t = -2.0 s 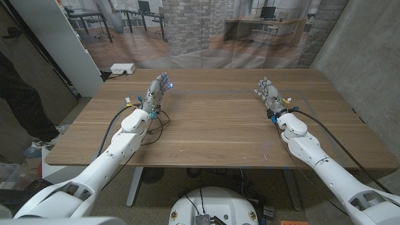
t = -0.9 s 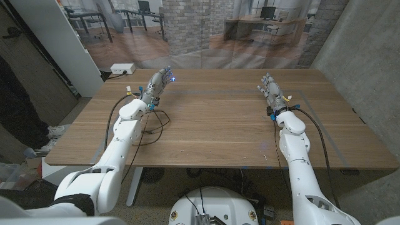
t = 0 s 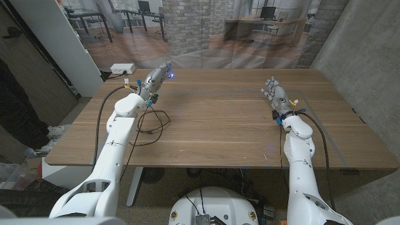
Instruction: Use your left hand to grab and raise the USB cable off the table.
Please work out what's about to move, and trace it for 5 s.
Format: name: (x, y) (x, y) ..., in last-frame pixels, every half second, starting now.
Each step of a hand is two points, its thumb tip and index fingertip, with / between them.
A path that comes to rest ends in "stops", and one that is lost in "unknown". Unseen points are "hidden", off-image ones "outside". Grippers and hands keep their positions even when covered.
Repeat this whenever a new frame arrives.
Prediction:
left robot hand: (166, 65)/(170, 62) (166, 63)/(171, 60) (164, 61)/(169, 57) (163, 60)/(168, 56) (162, 60)/(166, 56) (161, 61)/(164, 56) (161, 64)/(164, 57) (163, 68)/(164, 60) (162, 72)/(162, 63) (159, 76)/(159, 66) (156, 79)/(157, 70)

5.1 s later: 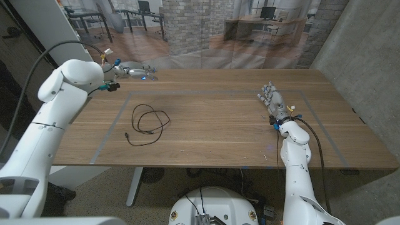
left robot hand: (156, 80)/(156, 71) (154, 84)/(156, 75) (153, 87)/(156, 79) (151, 91)/(155, 82) (149, 94)/(154, 85) (148, 96)/(153, 87) (147, 98)/(152, 89) (146, 100)/(151, 90) (145, 102)/(151, 93) (145, 105)/(150, 95) (146, 106)/(151, 97)

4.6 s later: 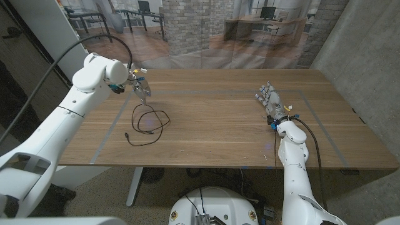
left robot hand: (145, 105)/(150, 96) (146, 106)/(151, 97) (147, 108)/(153, 99) (147, 109)/(153, 101) (147, 110)/(152, 103) (148, 112)/(153, 105) (148, 113)/(152, 107) (148, 114)/(151, 109) (148, 113)/(152, 109) (149, 112)/(152, 109) (154, 102)/(158, 101)

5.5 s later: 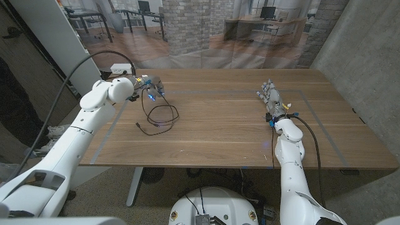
black USB cable: (158, 114) (161, 110) (164, 106) (167, 102) (169, 99) (170, 96) (172, 92) (175, 89) (175, 85) (178, 80) (179, 75)
left robot hand: (160, 96)/(164, 94) (163, 90)/(167, 89) (165, 85)/(171, 84) (168, 79)/(174, 78) (170, 74)/(176, 72) (172, 68)/(178, 66) (173, 62)/(180, 59) (175, 55)/(181, 52) (175, 48)/(182, 45) (175, 41)/(182, 37) (175, 34)/(182, 30)

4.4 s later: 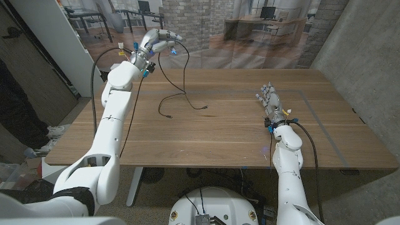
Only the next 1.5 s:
black USB cable: (178, 81) (179, 76) (179, 72) (180, 68)
left robot hand: (175, 43)/(182, 39) (175, 35)/(182, 31) (175, 28)/(182, 24) (177, 23)/(183, 19)

